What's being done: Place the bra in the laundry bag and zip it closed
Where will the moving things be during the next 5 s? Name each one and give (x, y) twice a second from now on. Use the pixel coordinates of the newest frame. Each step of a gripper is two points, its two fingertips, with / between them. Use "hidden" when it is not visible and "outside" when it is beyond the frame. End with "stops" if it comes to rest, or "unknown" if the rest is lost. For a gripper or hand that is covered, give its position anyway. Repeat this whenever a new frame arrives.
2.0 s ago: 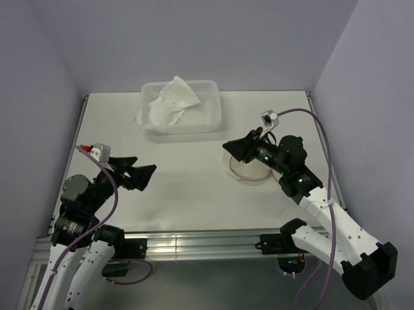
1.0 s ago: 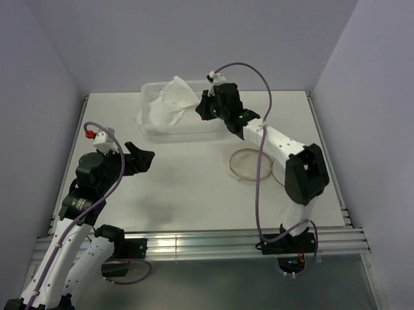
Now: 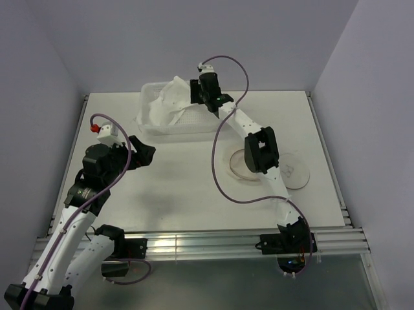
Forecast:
white bra: (170, 103) (170, 103) (170, 103) (170, 103) (172, 103) (174, 104) (172, 93) (172, 173) (155, 178) (177, 209) (180, 192)
robot's left gripper: (134, 151)/(154, 148) (133, 151)/(153, 148) (134, 151)/(153, 148) (134, 149)/(153, 147) (132, 150)/(151, 149) (131, 151)/(149, 150) (117, 146)/(136, 143) (97, 148)/(117, 141) (99, 148)/(118, 140) (105, 146)/(123, 137) (132, 160)/(146, 151)
robot's right gripper: (191, 97)/(202, 95) (191, 93)/(199, 94) (188, 96)/(198, 99) (189, 101)/(195, 103) (192, 103)/(192, 103) (174, 72)/(174, 72) (167, 60)/(167, 60) (159, 135)/(159, 135) (157, 171)/(157, 171) (159, 155)/(159, 155) (168, 153)/(179, 149)

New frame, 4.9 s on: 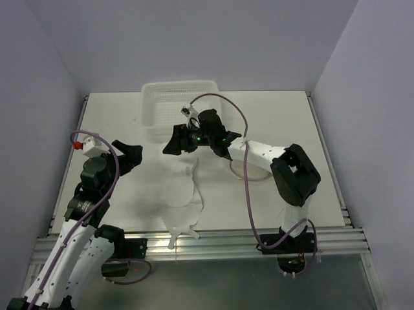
white bra: (180, 192) (180, 192) (180, 192) (180, 192) (180, 192) (180, 192) (180, 192) (180, 192) (180, 192) (180, 192) (214, 183)
round mesh laundry bag: (264, 167) (264, 167) (264, 167) (264, 167) (263, 165) (245, 159) (187, 149) (169, 157) (167, 160) (166, 162) (179, 155)
robot's left gripper: (125, 156)/(140, 146) (150, 165)/(165, 158) (206, 156)/(223, 157) (225, 159)/(235, 161) (231, 159)/(231, 159) (231, 140)/(231, 140) (175, 119)/(175, 119) (142, 152)/(142, 152) (150, 141)/(150, 141) (147, 145)/(147, 145) (155, 141)/(155, 141)
robot's right gripper: (163, 151)/(174, 148) (206, 174)/(207, 174) (261, 149)/(269, 153) (270, 162)/(280, 168) (253, 161)/(263, 166) (230, 177)/(237, 176) (211, 178)/(221, 176) (200, 192)/(213, 190) (196, 162)/(210, 167) (189, 182)/(194, 182) (229, 171)/(229, 171)

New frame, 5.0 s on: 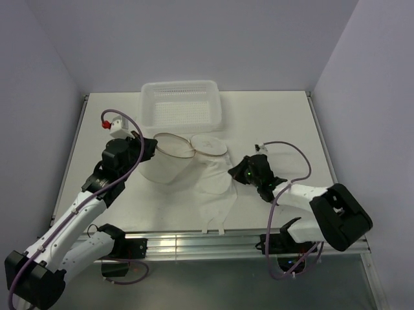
white bra: (215, 183) (249, 170) (245, 170) (243, 170) (243, 170) (243, 168) (242, 166) (240, 176) (236, 182) stops
round mesh laundry bag: (179, 155) (177, 164) (181, 164) (178, 166) (171, 169) (168, 170) stops
robot's left gripper: (155, 141)/(155, 141) (163, 149)/(163, 149) (167, 153)/(167, 153) (162, 155)/(166, 154) (147, 151)/(166, 147) (197, 156)/(216, 159) (223, 163)/(234, 166) (231, 177)/(231, 177) (224, 183)/(224, 183) (222, 181)/(230, 179) (212, 171)/(229, 170)
robot's right gripper: (230, 171)/(230, 171) (258, 161)/(268, 169) (222, 160)/(234, 162) (220, 171)/(226, 172) (243, 157)/(255, 161) (266, 158)/(273, 166) (264, 152)/(268, 157) (246, 154)/(258, 160) (241, 186)/(252, 191) (238, 195)/(249, 200) (235, 199)/(245, 204)

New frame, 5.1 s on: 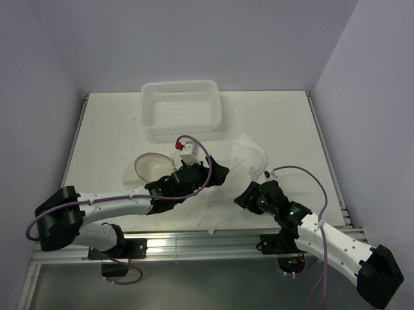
white bra: (234, 183) (238, 171) (239, 162) (242, 164) (245, 162) (227, 167) (232, 170) (228, 169) (226, 169) (226, 169) (237, 176)
robot's left gripper: (211, 170)/(228, 169) (197, 170)/(214, 171) (199, 188)/(217, 193) (211, 186)/(230, 194) (225, 176)/(225, 176) (228, 190)/(228, 190) (244, 181)/(244, 181) (236, 183)/(236, 183) (234, 180)/(234, 180) (233, 183)/(234, 183) (213, 164)/(222, 165)
robot's right gripper: (236, 201)/(243, 204) (236, 180)/(236, 180) (240, 154)/(240, 154) (244, 167)/(244, 167) (246, 169)/(246, 169) (248, 175)/(255, 178) (254, 169)/(265, 170) (246, 180)/(256, 179) (239, 188)/(249, 186) (241, 187)/(241, 187) (253, 193)/(253, 193)

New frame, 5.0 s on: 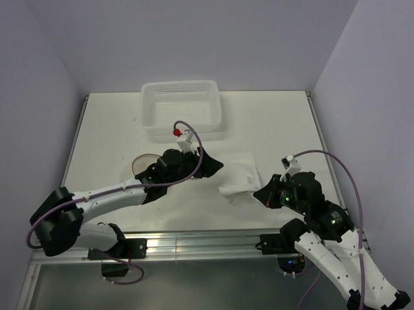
white bra: (238, 177) (237, 180) (234, 157) (235, 154) (237, 158) (236, 151) (234, 144) stops
robot's left gripper: (214, 164)/(222, 164) (211, 173)/(214, 173) (208, 177)/(212, 177) (211, 162)/(217, 161) (223, 158)/(223, 158) (225, 174)/(225, 174) (225, 174)/(225, 174) (222, 165)/(231, 164) (227, 146)/(236, 146) (218, 138)/(231, 138) (218, 137)/(231, 136)
robot's right gripper: (254, 194)/(254, 194) (251, 184)/(251, 184) (248, 163)/(248, 163) (251, 158)/(251, 158) (253, 166)/(253, 166) (251, 153)/(251, 153) (248, 138)/(249, 139) (239, 122)/(251, 131) (254, 142)/(263, 150) (246, 146)/(252, 157) (247, 149)/(247, 149)

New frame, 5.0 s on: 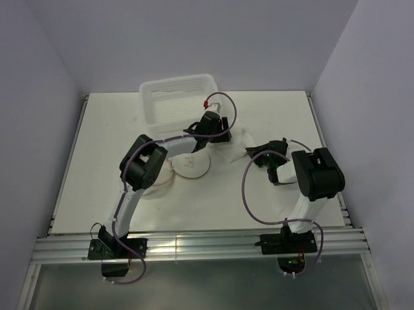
white bra: (233, 143) (232, 155) (222, 179) (214, 198) (216, 202) (210, 204) (206, 202) (205, 196) (207, 194) (206, 191) (208, 182)
robot's left gripper: (218, 137)/(231, 136) (217, 145)/(231, 145) (189, 148)/(203, 158) (215, 167)/(222, 184) (219, 186)/(217, 207) (219, 181)/(221, 200) (223, 200)/(223, 201) (216, 194)/(215, 195) (215, 196)/(214, 197) (220, 191)/(219, 193) (214, 169)/(217, 187)
robot's right gripper: (247, 149)/(247, 149) (255, 127)/(255, 127) (234, 164)/(234, 164) (227, 192)/(227, 192) (227, 192)/(227, 192) (224, 194)/(224, 194) (221, 186)/(221, 186) (221, 195)/(229, 172) (214, 202)/(214, 179) (210, 200)/(210, 190) (209, 193)/(209, 193)

